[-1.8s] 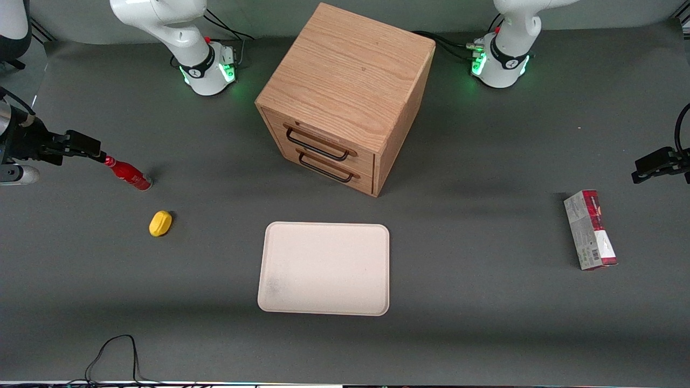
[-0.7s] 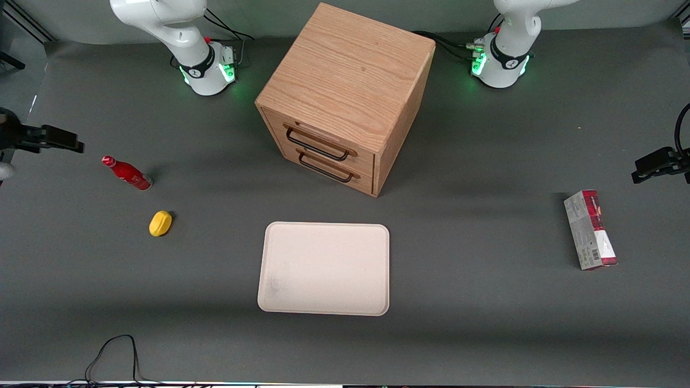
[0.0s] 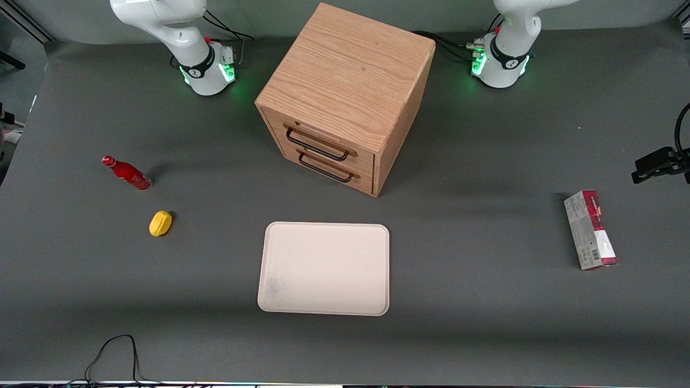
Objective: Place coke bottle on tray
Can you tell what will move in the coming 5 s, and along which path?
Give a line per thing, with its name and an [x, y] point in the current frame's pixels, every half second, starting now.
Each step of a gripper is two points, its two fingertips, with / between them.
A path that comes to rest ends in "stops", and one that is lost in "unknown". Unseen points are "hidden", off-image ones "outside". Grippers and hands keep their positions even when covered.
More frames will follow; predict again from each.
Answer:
red coke bottle: [128, 174] [128, 174] [128, 174] [128, 174] [128, 174] [128, 174] [128, 174] [128, 174] [128, 174] [119, 172] [90, 163]
gripper: outside/[13, 121] outside/[24, 98] [26, 134]/[62, 129] [65, 156]/[97, 151] [86, 163]/[116, 159] [96, 165]/[124, 161] [93, 162]/[121, 159] [102, 163]/[118, 161] [106, 163]/[115, 162] [97, 161]/[107, 160] [59, 151]/[71, 150]

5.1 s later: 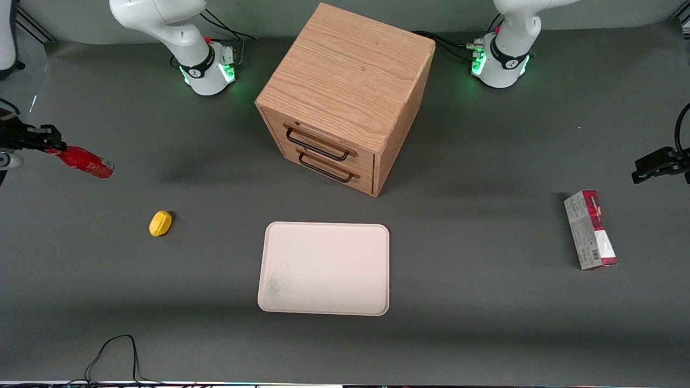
red coke bottle: [82, 161] [123, 191] [164, 221] [205, 252] [234, 275] [256, 281] [263, 283] [267, 283] stops
gripper: [51, 149]/[64, 148] [36, 159]/[50, 158] [100, 195]/[114, 195] [181, 242]/[192, 246] [215, 267]/[225, 272] [240, 271]/[249, 276] [247, 273]/[256, 278] [255, 272]/[264, 278] [247, 268]/[270, 285] [244, 268]/[270, 287] [204, 249]/[236, 263]

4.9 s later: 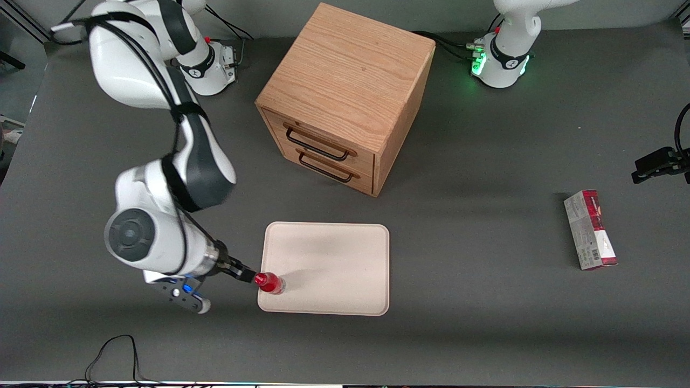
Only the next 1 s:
gripper: [219, 256]/[249, 273] [151, 217]/[187, 222] [92, 156]/[130, 155]

